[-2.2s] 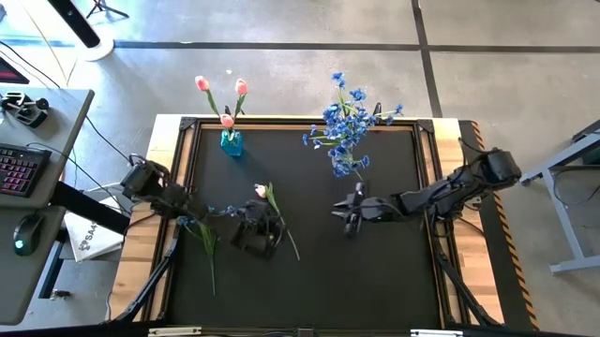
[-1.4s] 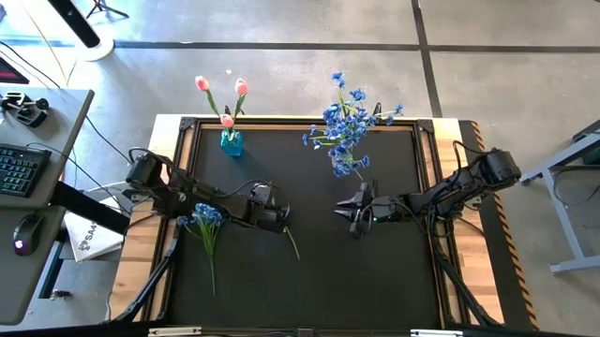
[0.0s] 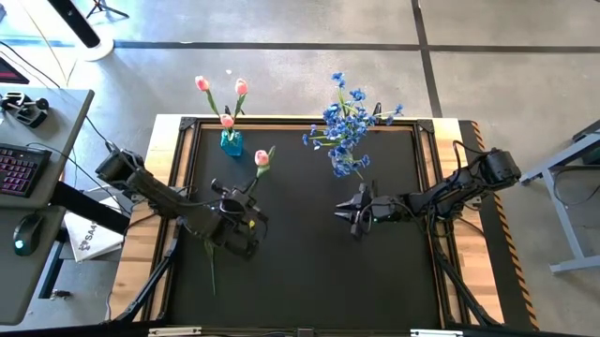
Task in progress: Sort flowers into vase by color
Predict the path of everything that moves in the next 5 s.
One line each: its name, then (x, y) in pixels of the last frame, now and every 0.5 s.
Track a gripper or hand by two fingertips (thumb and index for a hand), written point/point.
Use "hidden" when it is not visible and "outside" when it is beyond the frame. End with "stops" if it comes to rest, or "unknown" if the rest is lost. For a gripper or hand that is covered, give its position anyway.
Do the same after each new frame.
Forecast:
pink tulip: (256, 179) (301, 220) (321, 233) (321, 230) (321, 228) (305, 216) (267, 188) (229, 161) (211, 140) (207, 124) (206, 113)
left gripper: (250, 186)/(254, 189) (284, 225)/(285, 228) (310, 231)/(311, 235) (313, 230)/(314, 234) (316, 229)/(317, 233) (304, 218)/(306, 221) (269, 189)/(271, 192) (233, 160)/(236, 163) (217, 139)/(221, 142) (215, 124)/(218, 127) (216, 114)/(219, 117)
right gripper: (337, 206)/(334, 213) (331, 217)/(335, 231) (317, 229)/(321, 242) (316, 227)/(319, 241) (315, 224)/(318, 240) (318, 221)/(322, 237) (330, 216)/(331, 230) (341, 211)/(341, 224) (345, 208)/(345, 220) stops

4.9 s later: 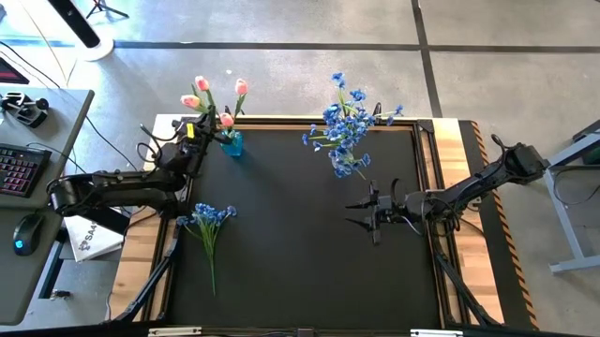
pink tulip: (203, 111) (217, 120) (217, 112) (216, 114) (217, 113) (219, 112) (218, 112) (215, 119) (210, 130) stops
blue flower sprig: (207, 232) (207, 232) (207, 232) (207, 232) (207, 232) (207, 232) (207, 232) (208, 232) (208, 231) (255, 229) (302, 227)
left gripper: (213, 111)/(217, 114) (226, 123)/(229, 126) (228, 123)/(231, 126) (223, 119)/(226, 128) (224, 123)/(226, 139) (226, 153)/(230, 172) (225, 234)/(235, 251) (208, 242)/(221, 250) (209, 241)/(214, 243) (247, 235)/(250, 238) (284, 229)/(286, 232)
right gripper: (345, 207)/(345, 219) (345, 206)/(345, 218) (345, 206)/(345, 218) (345, 206)/(345, 219) (345, 206)/(345, 219) (345, 207)/(345, 219) (345, 207)/(345, 219) (345, 207)/(345, 219) (344, 207)/(345, 219) (334, 213)/(336, 225) (325, 219)/(328, 232)

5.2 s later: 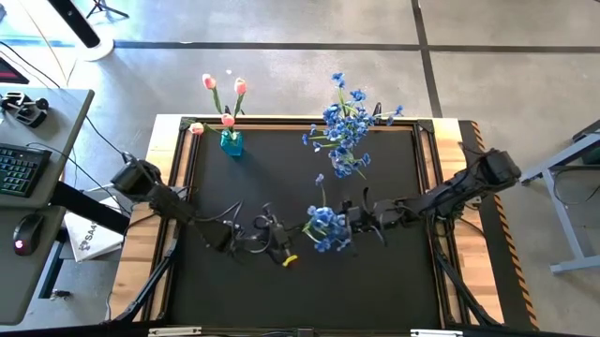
blue flower sprig: (321, 226) (326, 224) (323, 222) (346, 210) (347, 210) (348, 211) (347, 209) (347, 213) (349, 214) (367, 179) (374, 145)
left gripper: (299, 227)/(300, 230) (305, 225)/(306, 228) (302, 227)/(304, 232) (299, 221)/(301, 236) (314, 224)/(316, 229) (316, 223)/(317, 227) (314, 222)/(316, 226) (316, 222)/(318, 226) (315, 222)/(318, 227) (302, 217)/(307, 231) (302, 217)/(307, 232)
right gripper: (321, 221)/(324, 234) (333, 220)/(336, 233) (328, 222)/(330, 227) (330, 218)/(331, 222) (330, 218)/(331, 222) (331, 216)/(333, 223) (335, 210)/(336, 223) (331, 213)/(332, 223) (337, 215)/(337, 219) (366, 177)/(365, 181) (364, 150)/(363, 154)

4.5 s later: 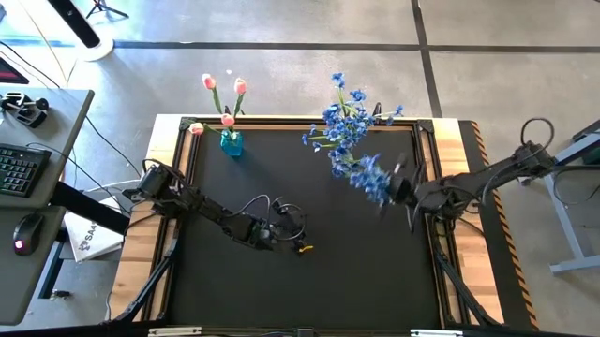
blue flower sprig: (367, 179) (374, 145) (357, 137) (347, 136) (349, 140) (349, 139) (348, 136) (347, 134) (348, 136) stops
left gripper: (302, 217)/(307, 231) (302, 217)/(307, 232) (302, 217)/(307, 232) (310, 222)/(311, 238) stops
right gripper: (366, 177)/(365, 181) (364, 150)/(363, 154) (349, 141)/(348, 145) (341, 139)/(340, 143) (346, 139)/(345, 143) (349, 138)/(348, 145) (351, 135)/(349, 147) (356, 134)/(352, 149) (374, 139)/(370, 155) (368, 166)/(366, 180) (358, 194)/(357, 207)

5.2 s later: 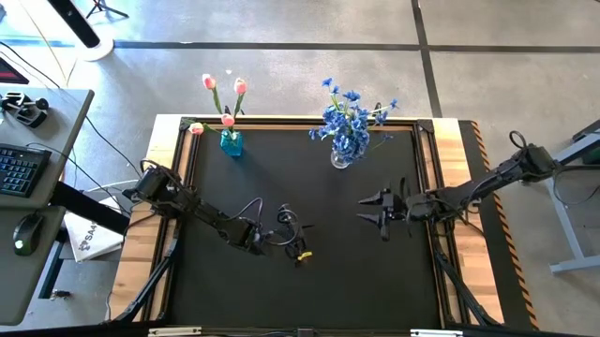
left gripper: (314, 225)/(312, 242) (306, 208)/(306, 226) (287, 189)/(286, 206) (282, 194)/(283, 203) (268, 190)/(269, 196) (255, 187)/(255, 190) (245, 184)/(245, 187) (238, 196)/(238, 198) (230, 193)/(230, 195) (233, 193)/(233, 196) (235, 189)/(235, 192)
right gripper: (357, 202)/(356, 215) (355, 209)/(356, 222) (364, 197)/(367, 209) (376, 191)/(376, 193) (375, 194)/(375, 196) (375, 196)/(375, 199) stops

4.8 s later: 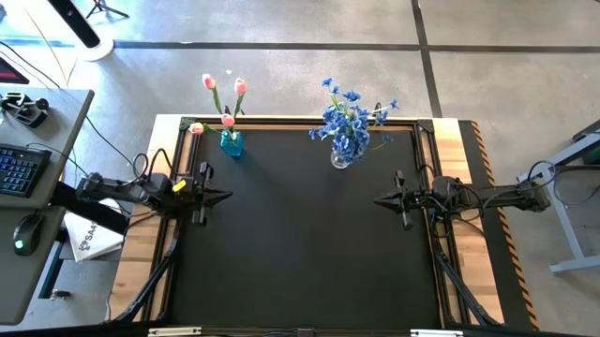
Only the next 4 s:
human hand: outside outside outside outside outside outside outside (13, 297)/(3, 271) (24, 249)/(17, 224)

